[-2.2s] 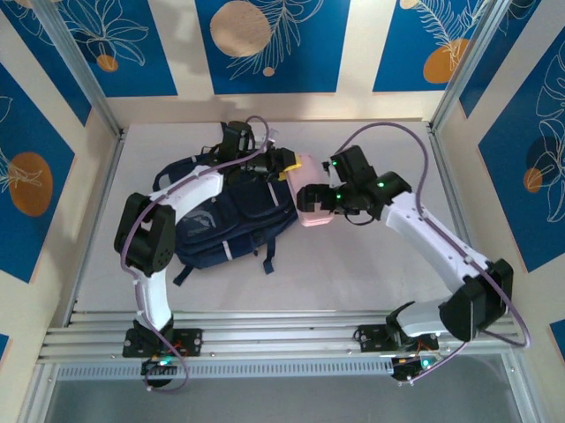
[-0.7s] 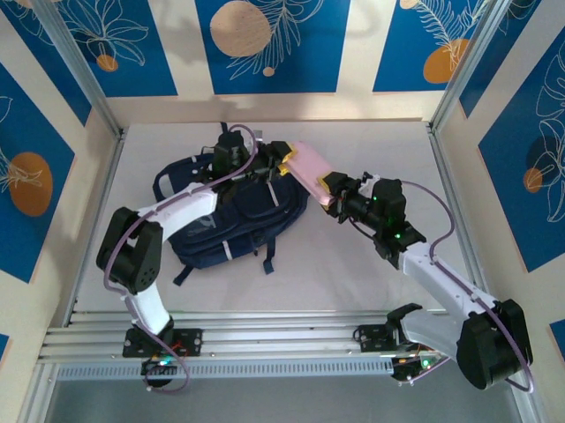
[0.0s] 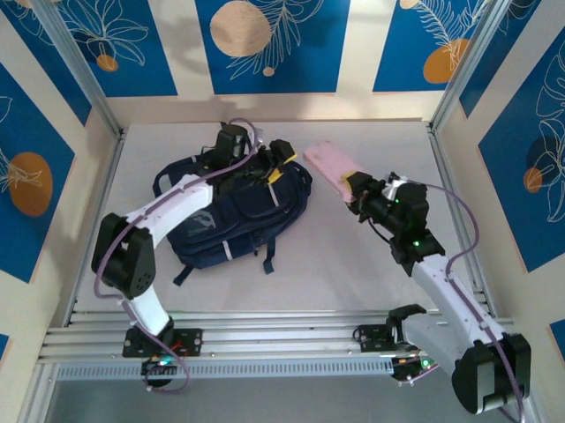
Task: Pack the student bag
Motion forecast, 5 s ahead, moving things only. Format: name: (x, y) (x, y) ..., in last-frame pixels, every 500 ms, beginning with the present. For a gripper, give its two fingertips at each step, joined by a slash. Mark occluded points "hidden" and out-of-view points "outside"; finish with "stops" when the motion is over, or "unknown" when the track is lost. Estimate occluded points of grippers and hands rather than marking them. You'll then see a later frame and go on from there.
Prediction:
navy blue backpack: (232, 209) (232, 209) (232, 209) (232, 209) (246, 205) (262, 201) (262, 199) (262, 198) (260, 197) stops
pink pencil case: (336, 173) (356, 185) (363, 193) (361, 198) (369, 201) (375, 196) (363, 201) (326, 211) (299, 216) (277, 220) (256, 223)
robot's left gripper: (282, 170)/(295, 154) (260, 172)/(277, 163) (261, 176)/(274, 168) (270, 175)/(275, 172) (284, 174)/(284, 174) (292, 174)/(292, 174) (274, 163)/(274, 163) (272, 158)/(272, 158) (273, 156)/(273, 156) (271, 153)/(271, 153) (265, 151)/(265, 151)
robot's right gripper: (344, 176)/(343, 184) (365, 195)/(364, 203) (369, 198)/(369, 206) (368, 202)/(368, 210) (371, 205)/(372, 213) (378, 200)/(382, 208) (365, 207)/(370, 213) (327, 220)/(331, 223) (292, 214)/(297, 218) (250, 204)/(257, 207) (245, 203)/(266, 210)

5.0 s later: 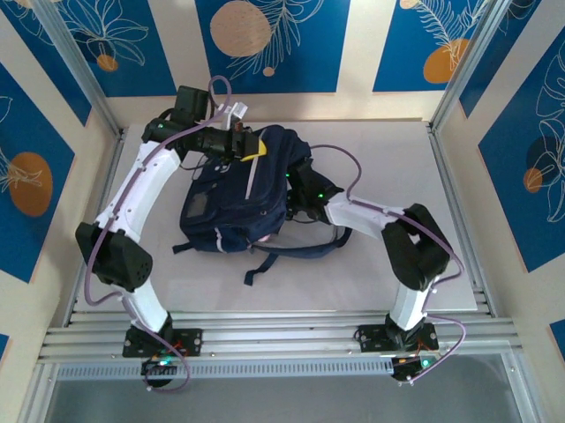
navy blue backpack: (256, 195) (257, 195) (261, 201) (263, 203) (263, 204) (264, 205) (263, 198) (263, 193) stops
robot's left gripper: (266, 151)/(266, 151) (263, 153)/(263, 153) (278, 165)/(278, 165) (306, 195)/(308, 194) (275, 173)/(288, 171) (223, 185)/(239, 180) (219, 188)/(234, 182) stops
robot's right gripper: (243, 202)/(265, 209) (272, 198)/(291, 203) (333, 207)/(345, 212) (340, 215)/(351, 219) (281, 265)/(292, 256) (250, 292)/(260, 280) (249, 262)/(261, 257) (259, 248)/(271, 243) (264, 260)/(276, 249) (256, 250)/(268, 240) (256, 249)/(267, 241)

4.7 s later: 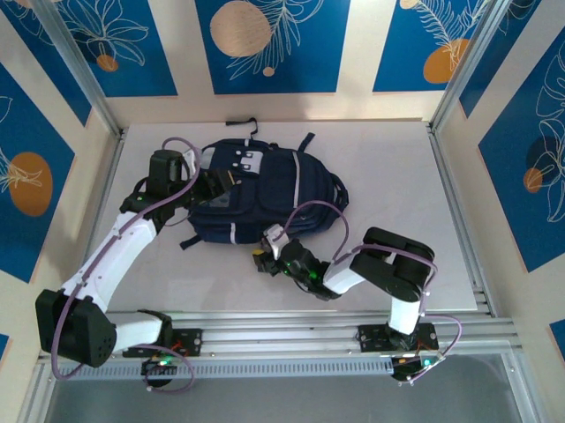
robot's left gripper: (216, 187)/(230, 179) (216, 188)/(229, 180) (215, 190)/(228, 181) (210, 243)/(224, 219) (221, 244)/(227, 227) (222, 232)/(222, 232) (220, 230)/(220, 230) (220, 228)/(220, 228) (207, 211)/(214, 197) (224, 230)/(232, 211) (237, 225)/(243, 210)
robot's right gripper: (256, 249)/(268, 241) (257, 244)/(265, 239) (265, 241)/(266, 241) (266, 243)/(266, 243) (265, 244)/(265, 244) (269, 245)/(270, 245) (283, 241)/(283, 241) (298, 240)/(298, 239) (271, 247)/(272, 247) stops

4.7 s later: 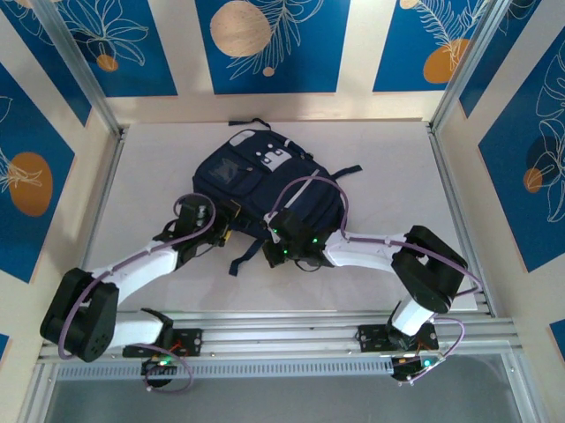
robot's left gripper: (231, 228)/(238, 210) (239, 224)/(243, 215) (241, 221)/(242, 217) (240, 221)/(242, 218) (229, 211)/(232, 206) (204, 227)/(214, 213) (219, 232)/(227, 220) (229, 233)/(237, 224) (238, 224)/(238, 224) (237, 224)/(237, 224) (231, 210)/(231, 210)
robot's right gripper: (267, 249)/(268, 249) (269, 249)/(269, 249) (280, 247)/(280, 247) (298, 245)/(299, 245) (284, 251)/(284, 251) (259, 257)/(259, 256) (258, 257)/(259, 257) (259, 256)/(259, 256) (268, 257)/(269, 257) (295, 255)/(296, 255) (285, 259)/(285, 258)

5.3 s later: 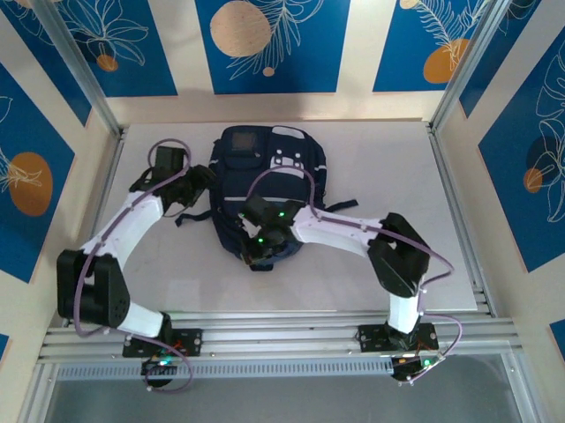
navy blue backpack: (267, 190) (265, 190) (264, 190) (264, 190) (263, 189) (259, 189) (256, 189) (257, 189) stops
robot's left gripper: (202, 192)/(212, 179) (210, 238)/(219, 223) (221, 230)/(222, 228) (220, 227)/(220, 227) (218, 222)/(218, 222) (197, 218)/(207, 204) (210, 232)/(221, 214) (220, 239)/(228, 228) (221, 232)/(221, 232) (218, 230)/(218, 230) (222, 227)/(227, 223)
robot's right gripper: (248, 260)/(249, 260) (236, 255)/(236, 255) (237, 255)/(238, 255) (262, 258)/(262, 258) (280, 246)/(281, 246) (267, 244)/(267, 244) (239, 249)/(239, 249) (244, 248)/(244, 248) (243, 248)/(244, 248) (247, 250)/(248, 250) (257, 244)/(258, 244)

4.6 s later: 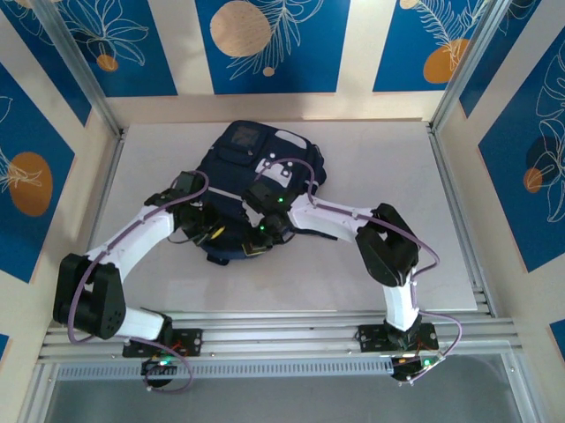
navy blue backpack: (256, 189) (262, 189) (267, 190) stops
robot's left gripper: (218, 230)/(218, 230) (222, 223)/(232, 216) (238, 204)/(256, 195) (258, 176)/(279, 176) (276, 198)/(287, 202) (286, 201)/(287, 201) (272, 175)/(272, 175) (251, 207)/(260, 203) (235, 255)/(245, 242) (241, 258)/(247, 251) (242, 246)/(242, 246)
robot's right gripper: (251, 252)/(251, 252) (260, 244)/(260, 244) (284, 248)/(285, 248) (283, 245)/(284, 245) (289, 242)/(290, 242) (293, 240)/(294, 240) (296, 241)/(297, 241) (297, 237)/(297, 237) (279, 243)/(279, 243) (279, 244)/(280, 244) (296, 239)/(296, 239)

